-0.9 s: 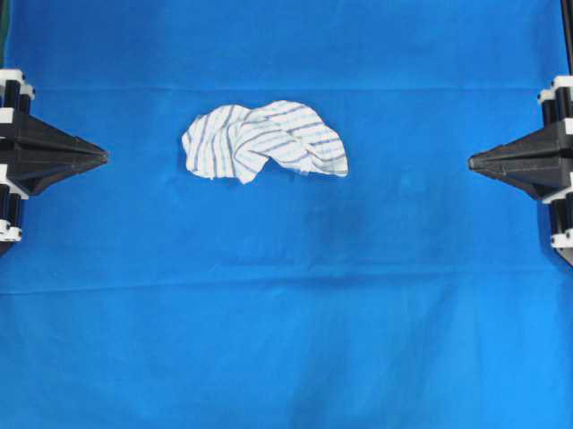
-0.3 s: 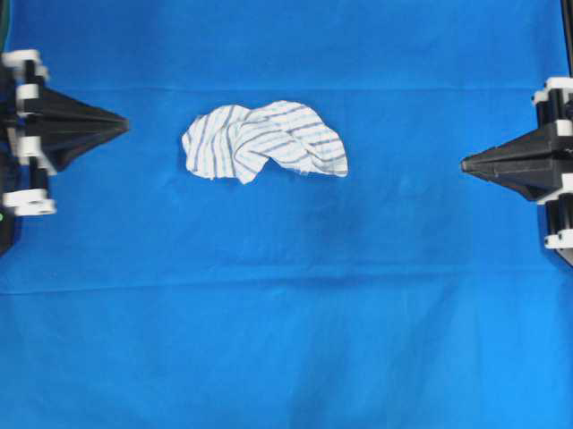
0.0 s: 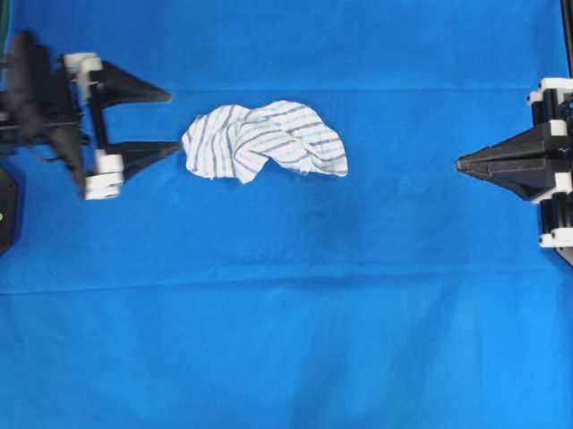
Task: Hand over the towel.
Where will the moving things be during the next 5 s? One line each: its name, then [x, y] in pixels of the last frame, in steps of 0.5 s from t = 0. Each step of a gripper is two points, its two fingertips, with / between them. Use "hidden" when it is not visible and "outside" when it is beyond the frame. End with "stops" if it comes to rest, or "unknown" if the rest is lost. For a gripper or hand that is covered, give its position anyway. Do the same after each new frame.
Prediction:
white towel with blue stripes: [264, 141] [264, 141] [275, 140] [248, 125] [269, 179] [268, 181] [266, 185] [248, 183] [238, 180] [241, 179] [269, 179]
robot's left gripper: [170, 91]/[181, 147] [227, 122]/[242, 174] [231, 141]/[237, 160] [230, 110]/[232, 120] [241, 158]/[240, 170] [243, 160]/[242, 172] [244, 161]/[243, 174] [245, 164]/[245, 176] [245, 164]/[245, 177] [246, 165]/[245, 178] [239, 133]/[236, 208]
robot's right gripper: [452, 189]/[450, 168] [439, 195]/[437, 174] [438, 195]/[436, 175] [437, 195]/[435, 174] [437, 195]/[435, 174] [426, 196]/[424, 175] [332, 267]/[321, 186] [245, 266]/[241, 188] [231, 234]/[232, 180] [233, 221]/[233, 195] [263, 223]/[262, 197]

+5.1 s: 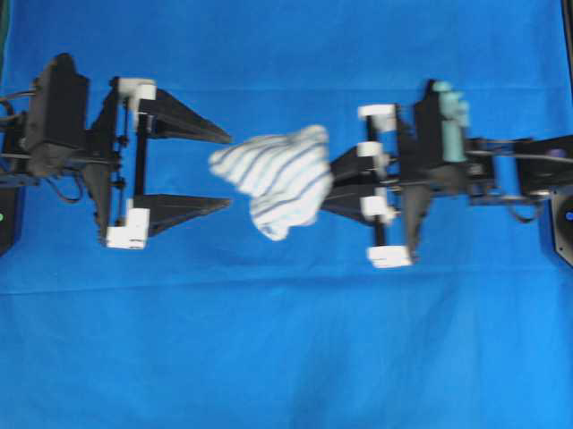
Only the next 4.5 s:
white towel with blue stripes: [277, 179] [344, 174] [307, 159] [288, 173] [279, 177] stops
robot's left gripper: [228, 130]/[224, 208] [196, 124]/[190, 204] [196, 123]/[191, 203] [197, 122]/[191, 203] [197, 122]/[191, 203] [197, 123]/[191, 203] [196, 123]/[191, 203] [196, 123]/[191, 204] [121, 117]/[111, 200] unknown
robot's right gripper: [289, 223]/[288, 196] [353, 217]/[350, 190] [315, 200]/[316, 175] [291, 207]/[294, 188] [290, 211]/[293, 192] [289, 219]/[298, 161] [338, 206]/[340, 132] [377, 206]/[375, 129] [469, 198]/[465, 116] unknown

